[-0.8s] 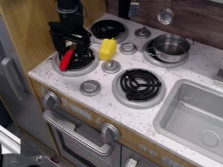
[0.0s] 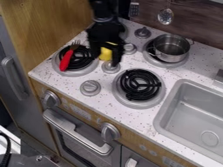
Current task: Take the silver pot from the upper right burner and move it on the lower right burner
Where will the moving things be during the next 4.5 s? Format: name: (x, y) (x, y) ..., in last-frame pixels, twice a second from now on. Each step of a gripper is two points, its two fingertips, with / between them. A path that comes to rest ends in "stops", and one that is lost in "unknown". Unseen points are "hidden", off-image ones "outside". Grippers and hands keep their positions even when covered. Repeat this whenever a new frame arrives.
silver pot: (171, 48) (171, 48) (171, 48) (171, 48) (171, 48) (169, 51) (165, 53) (149, 58) (141, 73) (139, 82)
black robot gripper: (95, 58)/(115, 66) (126, 56)/(145, 66) (158, 55)/(175, 66) (172, 53)/(188, 65) (173, 56)/(187, 68) (177, 63)/(182, 67) (175, 65)/(177, 67) (162, 68)/(165, 70) (156, 84)/(158, 86) (153, 96)/(156, 98)

